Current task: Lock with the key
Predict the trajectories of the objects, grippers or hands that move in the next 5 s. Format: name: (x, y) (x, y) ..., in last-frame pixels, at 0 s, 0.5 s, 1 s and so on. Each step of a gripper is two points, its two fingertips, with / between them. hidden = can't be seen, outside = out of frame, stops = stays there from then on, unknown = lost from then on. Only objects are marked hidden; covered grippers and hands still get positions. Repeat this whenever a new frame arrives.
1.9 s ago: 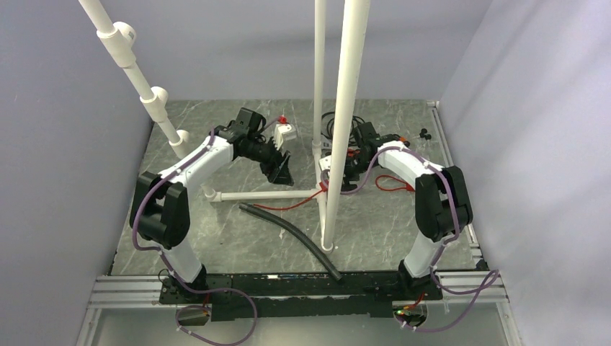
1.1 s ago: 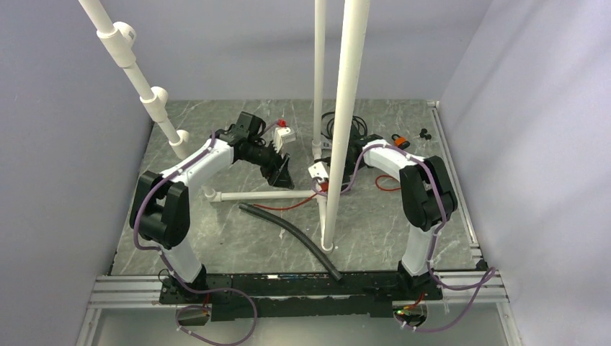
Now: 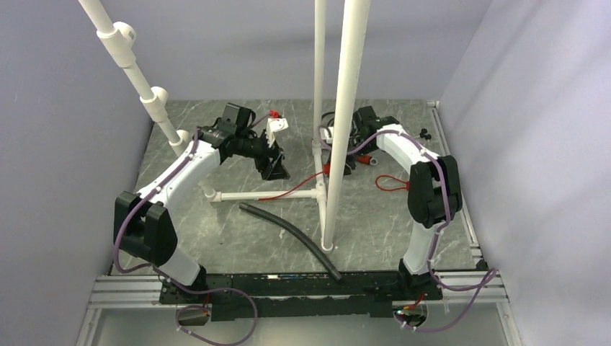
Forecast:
red cable padlock: (303, 184) (303, 177) (303, 170) (302, 160) (301, 151) (302, 151) (302, 152) (301, 151) (300, 149) (301, 148) (306, 143)
robot's left gripper: (284, 158)/(289, 176) (275, 158)/(277, 178) (269, 155)/(269, 174) (277, 163)/(277, 163) (287, 155)/(287, 155) (290, 156)/(290, 156) (291, 156)/(291, 156) (287, 149)/(289, 158) (270, 143)/(274, 155) (264, 142)/(266, 149) (268, 147)/(268, 147)
robot's right gripper: (328, 175)/(327, 167) (327, 171)/(326, 163) (326, 173)/(324, 167) (327, 173)/(325, 165) (329, 171)/(327, 155) (329, 162)/(326, 144) (326, 165)/(324, 157) stops

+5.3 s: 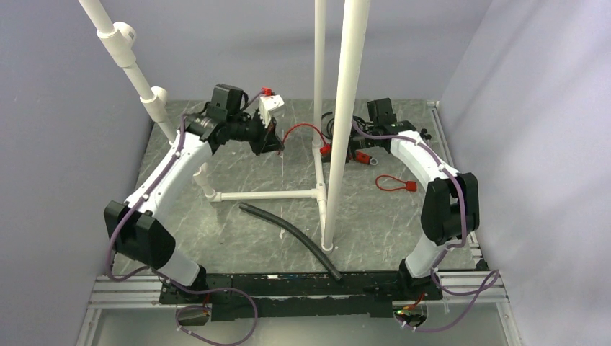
red cable padlock: (308, 140) (314, 130) (316, 127) (315, 129) (314, 130) (316, 133) (317, 135) (317, 138) (318, 141) (318, 140) (315, 135)
robot's left gripper: (284, 147)/(284, 147) (304, 133)/(304, 133) (307, 127)/(307, 127) (308, 130)/(308, 130) (309, 133)/(309, 133) (310, 139)/(310, 139) (312, 142)/(312, 142) (308, 140)/(308, 140) (312, 147)/(312, 147) stops
robot's right gripper: (321, 159)/(321, 155) (310, 152)/(310, 148) (307, 154)/(307, 150) (305, 156)/(305, 152) (305, 158)/(304, 153) (305, 158)/(304, 154) (307, 161)/(307, 158) (308, 163)/(308, 159) stops

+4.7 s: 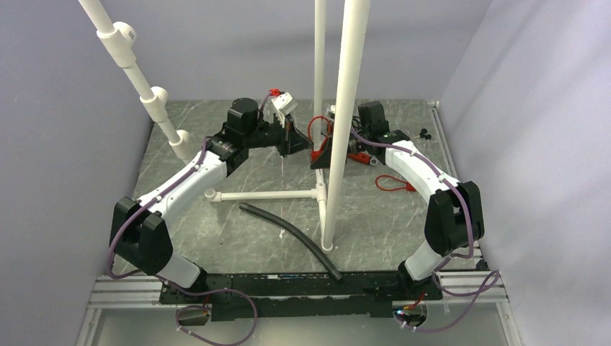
red cable padlock: (318, 140) (314, 132) (309, 123) (308, 134) (303, 138) (302, 138) (302, 141) (303, 141) (303, 141) (303, 141) (305, 136)
robot's left gripper: (314, 147)/(314, 147) (308, 149)/(308, 149) (296, 180)/(299, 183) (293, 141)/(299, 152) (310, 139)/(312, 145) stops
robot's right gripper: (309, 165)/(310, 162) (309, 164)/(310, 161) (309, 149)/(309, 145) (309, 161)/(308, 157) (304, 167)/(303, 163) (305, 169)/(302, 160) (305, 163)/(303, 157) (304, 162)/(302, 157) (305, 167)/(303, 162) (304, 162)/(303, 159) (303, 160)/(302, 157)

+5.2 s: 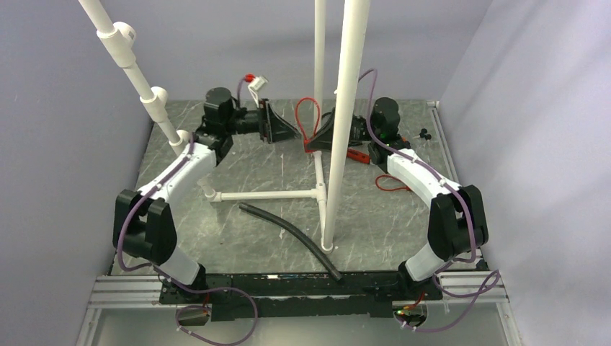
red cable padlock: (308, 126) (317, 105) (314, 108) (316, 107) (317, 106) (316, 114) (315, 117) (314, 115) (317, 112) (319, 111) (326, 116)
small silver key: (312, 157) (310, 136) (306, 139) (306, 139) (307, 139) (309, 146) (309, 148) (308, 147) (310, 151) (313, 161) (316, 171)
robot's left gripper: (296, 130)/(300, 134) (291, 122)/(297, 127) (304, 134)/(307, 137) (304, 133)/(307, 135) (309, 136)/(309, 136) (307, 150)/(307, 153) (297, 144)/(299, 150) (309, 146)/(310, 149) (310, 144)/(310, 144) (314, 163)/(314, 163) (312, 170)/(312, 170)
robot's right gripper: (306, 145)/(305, 143) (306, 121)/(307, 121) (302, 123)/(303, 124) (301, 124)/(302, 124) (304, 123)/(304, 123) (305, 130)/(305, 129) (307, 136)/(306, 134) (304, 133)/(304, 132) (305, 129)/(305, 128) (307, 120)/(306, 118) (316, 132)/(316, 130)

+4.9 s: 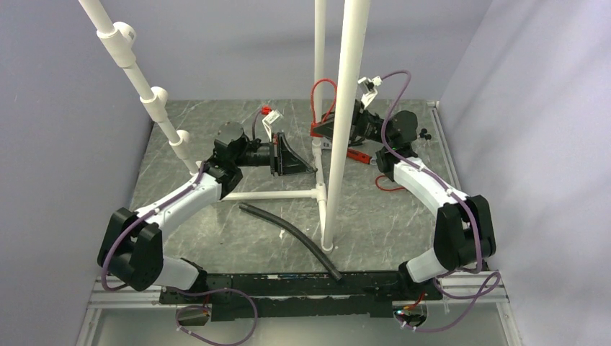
red cable padlock: (322, 110) (362, 163) (385, 193) (391, 199) (392, 201) (392, 205) stops
small silver key: (316, 170) (312, 178) (310, 182) (310, 183) (311, 181) (314, 177) (316, 173) (318, 172) stops
robot's left gripper: (312, 169)/(312, 169) (308, 180)/(308, 180) (308, 181)/(308, 181) (308, 181)/(308, 181) (307, 181)/(307, 181) (308, 181)/(308, 181) (314, 172)/(314, 172) stops
robot's right gripper: (313, 128)/(313, 126) (367, 174)/(369, 171) (396, 214)/(397, 210) (403, 206)/(404, 202) (404, 216)/(406, 201) (395, 209)/(400, 186) (348, 167)/(353, 153) (323, 183)/(322, 169) (316, 182)/(315, 174) stops

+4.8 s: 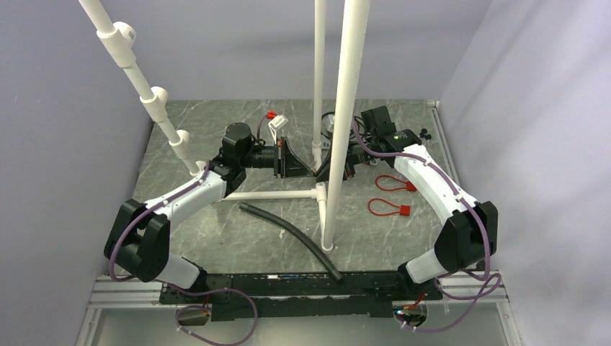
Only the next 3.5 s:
small silver key: (317, 175) (329, 174) (342, 172) (388, 184) (425, 208) (429, 216) stops
robot's left gripper: (313, 173)/(313, 173) (313, 173)/(313, 173) (305, 176)/(310, 182) (288, 188)/(299, 199) (282, 194)/(293, 206) (280, 193)/(292, 206) (273, 195)/(287, 207) (238, 193)/(257, 208)
robot's right gripper: (316, 180)/(315, 176) (315, 176)/(315, 176) (332, 171)/(332, 171) (398, 182)/(398, 182) (428, 210)/(428, 210) (433, 215)/(434, 214) (420, 207)/(435, 197) (384, 186)/(401, 168)

